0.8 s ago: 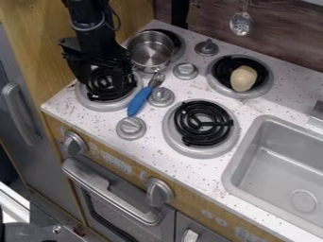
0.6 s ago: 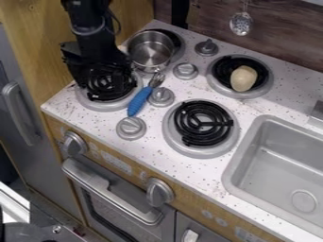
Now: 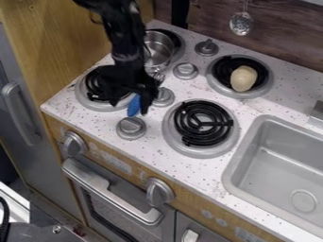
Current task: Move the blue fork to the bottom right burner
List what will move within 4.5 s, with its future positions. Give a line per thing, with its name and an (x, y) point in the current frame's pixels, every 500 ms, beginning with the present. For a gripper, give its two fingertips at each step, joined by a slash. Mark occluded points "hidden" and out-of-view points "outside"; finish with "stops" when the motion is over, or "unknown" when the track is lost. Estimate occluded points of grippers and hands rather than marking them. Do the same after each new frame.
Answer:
blue-handled fork: (145, 94) (146, 94) (152, 89) (152, 89) (148, 84) (144, 76) (156, 90) (169, 120) (175, 130) (188, 137)
black robot gripper: (113, 105)/(144, 113) (124, 116)/(153, 124) (134, 110)/(161, 116) (136, 110)/(154, 114) (135, 107)/(148, 110) (131, 101)/(144, 104) (140, 113)/(154, 118) (149, 144)/(163, 150) (154, 154)/(168, 159) (149, 142)/(179, 151)

